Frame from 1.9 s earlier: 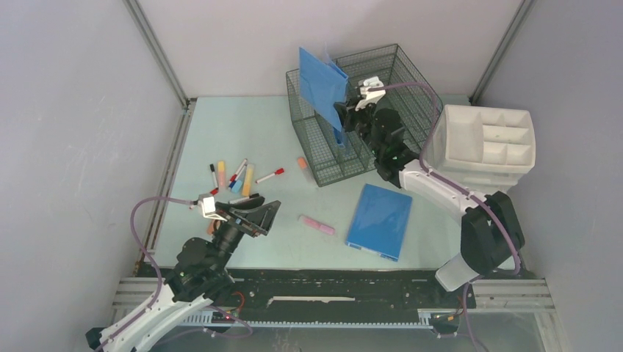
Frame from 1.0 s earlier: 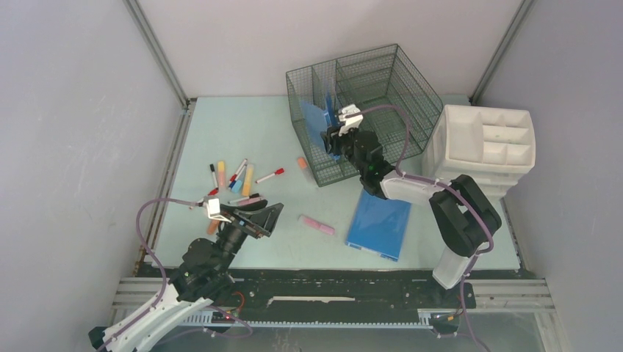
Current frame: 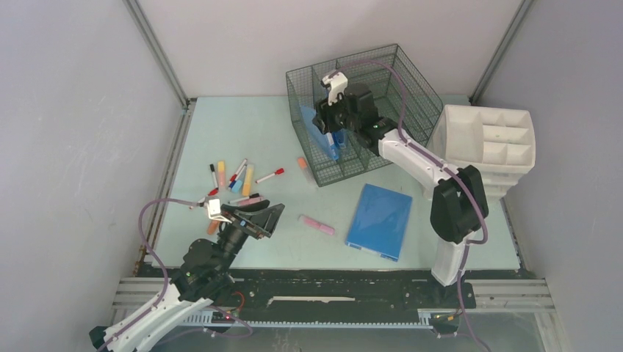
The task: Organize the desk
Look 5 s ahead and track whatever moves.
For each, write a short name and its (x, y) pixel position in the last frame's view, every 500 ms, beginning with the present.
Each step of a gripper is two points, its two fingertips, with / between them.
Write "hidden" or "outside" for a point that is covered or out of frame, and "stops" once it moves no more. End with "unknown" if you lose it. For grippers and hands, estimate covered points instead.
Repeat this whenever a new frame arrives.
thin blue folder: (320, 131) (320, 130) (323, 128) (323, 115) (321, 98) (320, 97) (327, 93) (321, 90) (315, 109) (313, 114) (312, 115)
robot's right gripper: (314, 120)/(326, 113) (315, 120)/(328, 114) (324, 116)/(328, 114) (325, 103)/(329, 101) (330, 89)/(334, 86) (332, 87)/(336, 84) (340, 86)/(344, 84) (333, 83)/(337, 81) (325, 114)/(328, 112) (321, 120)/(325, 118) (322, 125)/(325, 123)

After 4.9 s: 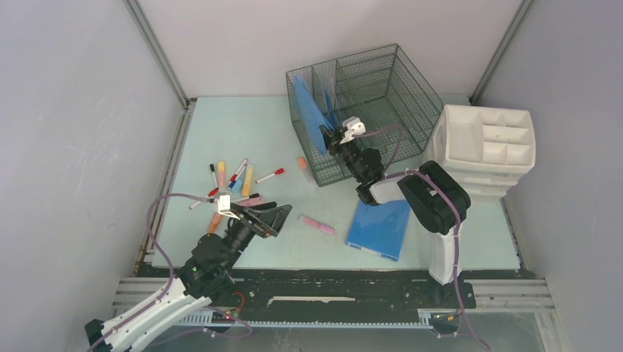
robot's left gripper: (276, 202)/(290, 205) (277, 200)/(291, 203) (277, 199)/(290, 202) (278, 199)/(290, 203) (276, 198)/(288, 203) (276, 201)/(286, 207) (278, 209)/(291, 213) (278, 210)/(292, 215) (278, 212)/(292, 216) stops
robot's right gripper: (321, 124)/(325, 122) (324, 125)/(328, 123) (327, 130)/(331, 129) (323, 135)/(330, 130) (319, 137)/(333, 125) (309, 127)/(323, 109) (316, 143)/(328, 132) (327, 132)/(327, 132) (324, 125)/(324, 125) (326, 130)/(326, 130) (327, 134)/(327, 134)

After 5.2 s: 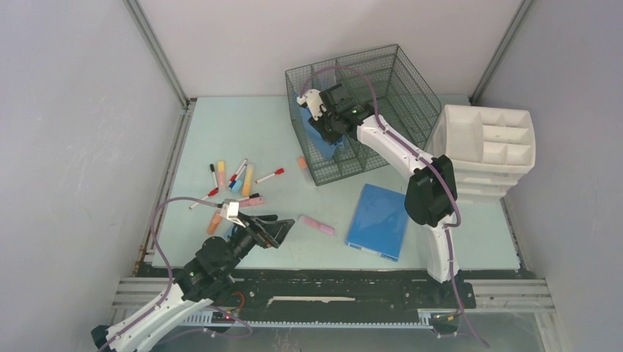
robot's left gripper: (277, 215)/(293, 219) (277, 215)/(293, 219) (279, 213)/(293, 218) (294, 216)/(307, 224) (317, 221)/(334, 228) (337, 224)/(356, 231) (346, 229)/(365, 235) (349, 234)/(369, 239) (350, 235)/(370, 239) (349, 236)/(370, 240) (342, 238)/(364, 242)
robot's right gripper: (325, 138)/(329, 133) (321, 141)/(328, 133) (322, 147)/(332, 132) (369, 202)/(374, 181) (384, 214)/(392, 194) (386, 234)/(389, 211) (399, 251)/(395, 228) (404, 255)/(397, 231) (401, 253)/(394, 230) stops

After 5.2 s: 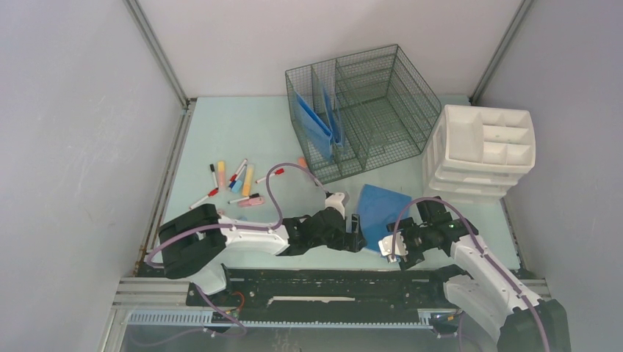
blue binder with spine label: (380, 222) (378, 222) (376, 224) (380, 225) (377, 231) (373, 227) stops
robot's left gripper: (344, 238)/(366, 242) (349, 242)/(366, 244) (350, 243)/(354, 243) (353, 238)/(353, 238) (344, 231)/(344, 231) (341, 230)/(341, 230) (339, 225)/(339, 225) (340, 225)/(340, 225) (346, 230)/(348, 229) (328, 240)/(346, 244) (332, 250)/(350, 252)
robot's right gripper: (398, 255)/(390, 232) (398, 255)/(390, 232) (398, 256)/(390, 233) (398, 259)/(392, 234) (391, 254)/(388, 227) (393, 253)/(392, 225) (396, 248)/(397, 219) (403, 244)/(406, 215) (394, 254)/(393, 226) (398, 256)/(392, 230) (395, 255)/(389, 230)

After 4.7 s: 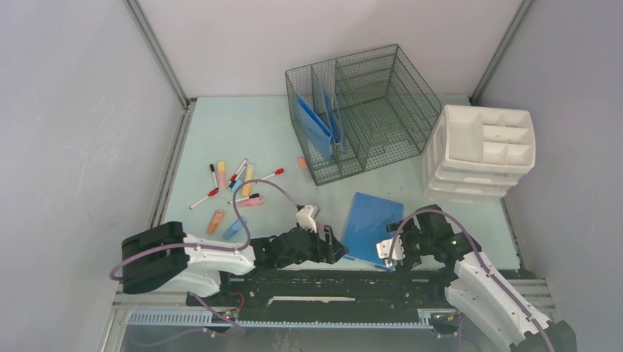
blue binder with spine label: (372, 231) (372, 231) (372, 230) (372, 223) (368, 219) (369, 220) (370, 218) (371, 217) (376, 200) (383, 172) (399, 93)
robot's left gripper: (329, 245)/(347, 249) (338, 251)/(354, 252) (349, 249)/(355, 249) (355, 244)/(355, 244) (357, 234)/(357, 234) (360, 232)/(360, 232) (360, 229)/(360, 229) (361, 230)/(360, 220) (332, 221)/(337, 222) (286, 216)/(299, 221) (281, 221)/(299, 226)
robot's right gripper: (396, 255)/(390, 229) (394, 255)/(388, 230) (395, 255)/(389, 231) (400, 247)/(397, 222) (390, 258)/(386, 229) (378, 257)/(375, 234) (377, 239)/(376, 226) (383, 234)/(383, 229) (396, 226)/(397, 221) (404, 181)/(407, 176) (423, 97)/(425, 96)

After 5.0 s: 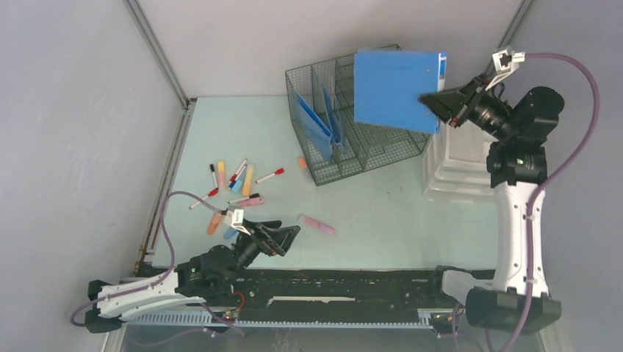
blue binder with spine label: (399, 91) (393, 57) (395, 65) (390, 77) (389, 86) (388, 92) stops
robot's left gripper: (281, 221)/(299, 226) (278, 219)/(296, 222) (277, 218)/(295, 221) (278, 220)/(296, 222) (280, 221)/(297, 224) (282, 222)/(298, 225) (283, 222)/(300, 227) (289, 217)/(307, 225) (284, 211)/(308, 219) stops
robot's right gripper: (423, 96)/(425, 94) (411, 59)/(413, 61) (408, 64)/(410, 68) (401, 78)/(403, 81) (394, 93)/(405, 104) (385, 108)/(403, 117) (381, 142)/(400, 128) (408, 183)/(430, 165) (427, 164)/(451, 156) (438, 142)/(461, 137) (436, 140)/(456, 136)

